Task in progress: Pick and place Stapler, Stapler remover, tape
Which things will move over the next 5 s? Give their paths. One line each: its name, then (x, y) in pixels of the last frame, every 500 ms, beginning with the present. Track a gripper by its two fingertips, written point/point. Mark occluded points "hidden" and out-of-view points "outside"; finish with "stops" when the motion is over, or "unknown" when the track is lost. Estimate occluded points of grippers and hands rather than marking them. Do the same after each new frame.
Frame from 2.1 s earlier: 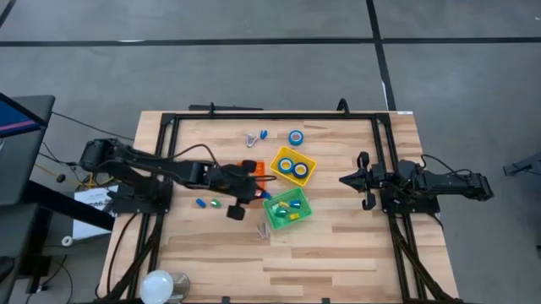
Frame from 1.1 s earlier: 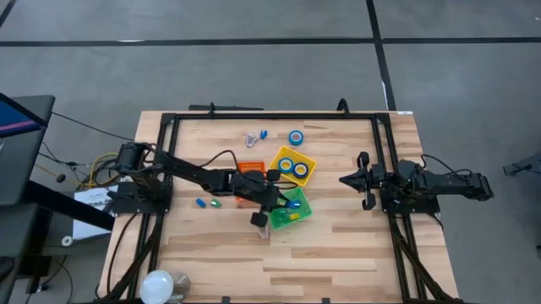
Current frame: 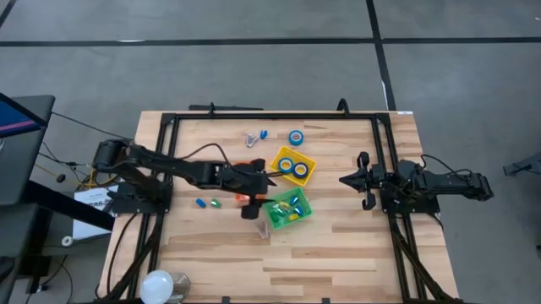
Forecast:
pink staple remover: (263, 231) (263, 231) (263, 231) (263, 231) (263, 231) (263, 231) (263, 231) (263, 231) (262, 230) (260, 215) (257, 191)
robot's left gripper: (276, 187)/(274, 201) (254, 187)/(252, 199) (249, 211)/(244, 221) (259, 220)/(252, 228) (260, 229)/(254, 234) (260, 233)/(255, 237) (259, 234)/(257, 236) (258, 235)/(258, 235) (259, 234)/(259, 234) (254, 224)/(254, 224) (255, 193)/(255, 193)

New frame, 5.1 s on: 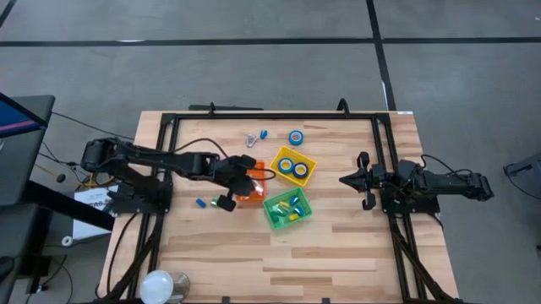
pink staple remover: (256, 187) (254, 187) (248, 191) stops
robot's left gripper: (254, 190)/(254, 190) (252, 190)/(252, 191) (252, 179)/(251, 186) (244, 179)/(241, 193) (224, 188)/(222, 201) (217, 195)/(214, 207) (219, 196)/(214, 209) (219, 197)/(213, 210) (219, 199)/(214, 210) stops

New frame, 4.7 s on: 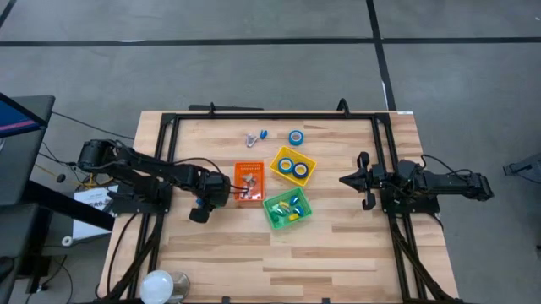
green mini stapler: hidden hidden hidden hidden (241, 200) (261, 200) (275, 206) (285, 211) (286, 213) (284, 216) (283, 217)
robot's left gripper: (218, 202)/(215, 208) (218, 202)/(216, 207) (220, 202)/(218, 207) (223, 199)/(221, 205) (246, 198)/(244, 203) (267, 198)/(265, 204) (278, 203)/(276, 209) (285, 207)/(282, 212) (285, 208)/(283, 213) (286, 204)/(283, 217) (277, 188)/(275, 204)

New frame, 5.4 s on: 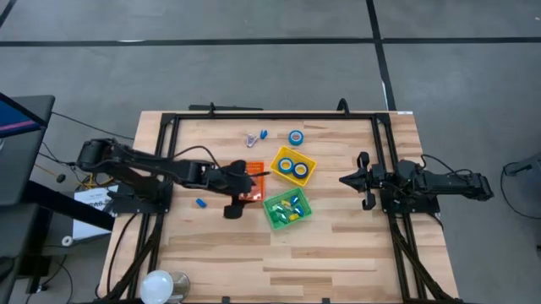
robot's left gripper: (256, 186)/(254, 201) (239, 184)/(238, 200) (227, 186)/(225, 201) (228, 186)/(224, 202) (217, 187)/(207, 199) (205, 196)/(195, 208) (203, 195)/(192, 209) (205, 196)/(194, 210) (204, 198)/(194, 210) (202, 201)/(196, 207) (201, 202)/(198, 205)

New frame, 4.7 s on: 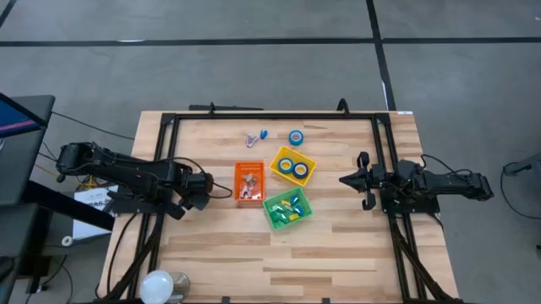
blue mini stapler: hidden hidden hidden (238, 197) (247, 195) (258, 195) (271, 199) (274, 204) stops
robot's left gripper: (201, 202)/(197, 206) (201, 202)/(198, 205) (210, 202)/(207, 205) (234, 197)/(232, 201) (244, 193)/(242, 197) (260, 193)/(259, 197) (272, 197)/(271, 201) (273, 206)/(272, 210) (274, 206)/(272, 211) (275, 194)/(272, 207) (264, 188)/(260, 200)

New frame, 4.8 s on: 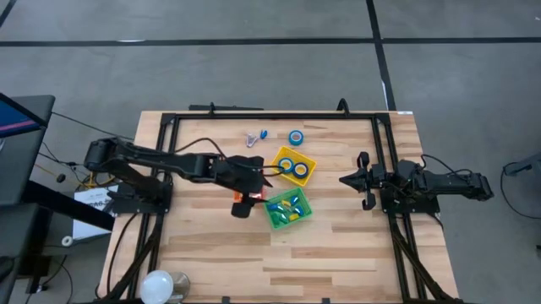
robot's left gripper: (272, 188)/(268, 202) (251, 181)/(248, 193) (244, 157)/(245, 168) (244, 126)/(250, 140) (246, 113)/(256, 126) (245, 124)/(258, 132) (246, 135)/(258, 141) (243, 133)/(254, 138) (245, 134)/(252, 137) (247, 135)/(251, 137) (249, 136)/(250, 136)

